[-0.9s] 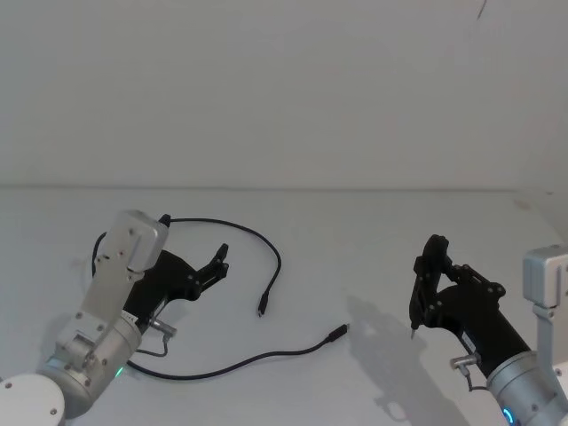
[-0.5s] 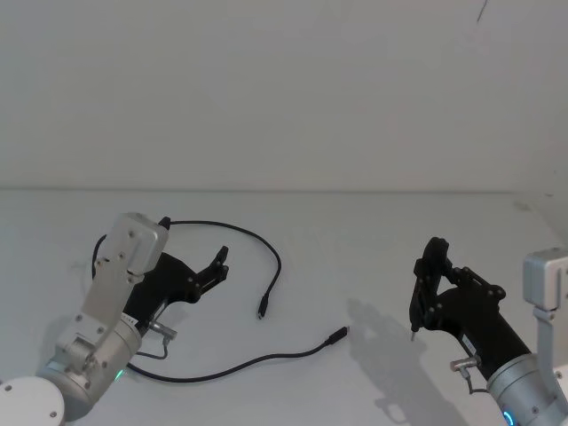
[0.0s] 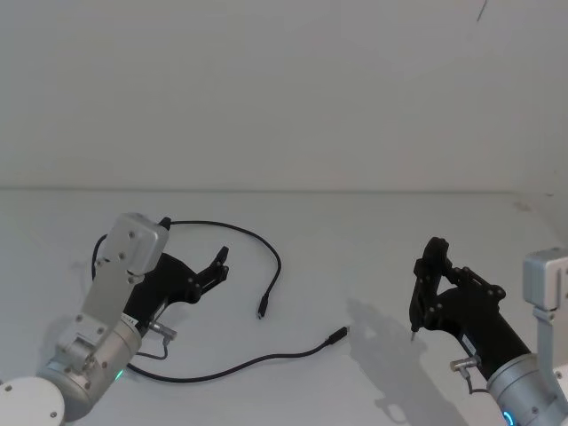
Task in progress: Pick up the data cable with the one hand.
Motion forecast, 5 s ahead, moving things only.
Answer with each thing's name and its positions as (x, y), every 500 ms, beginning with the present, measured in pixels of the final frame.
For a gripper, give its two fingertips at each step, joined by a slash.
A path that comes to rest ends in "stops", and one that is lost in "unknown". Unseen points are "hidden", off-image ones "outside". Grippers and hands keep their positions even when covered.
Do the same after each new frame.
black test pen: (426, 283) (426, 283) (426, 283) (426, 283) (426, 283) (426, 283) (426, 283) (426, 283) (426, 283) (425, 278) (424, 270)
robot's left gripper: (170, 217)/(226, 247) (174, 217)/(229, 248) (195, 226)/(244, 266) (215, 256)/(254, 304) (238, 295)/(267, 346) (249, 315)/(276, 364) (256, 327)/(286, 371) (261, 333)/(291, 373) (269, 343)/(286, 365) (273, 352)/(276, 356) (275, 348)/(277, 351)

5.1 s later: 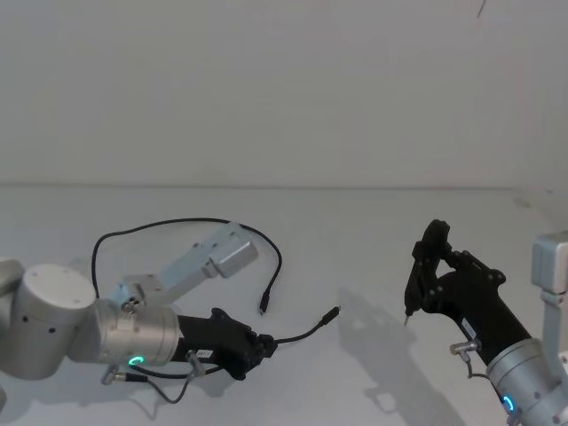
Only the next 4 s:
black test pen: (424, 268) (411, 247) (388, 230) (365, 222) (356, 224) (354, 227) stops
robot's left gripper: (274, 346)/(276, 349) (258, 332)/(260, 335) (252, 327)/(253, 331) stops
robot's right gripper: (421, 245)/(438, 241) (411, 217)/(428, 214) (387, 200)/(404, 197) (364, 193)/(380, 189) (355, 196)/(371, 192) (354, 201)/(370, 198) stops

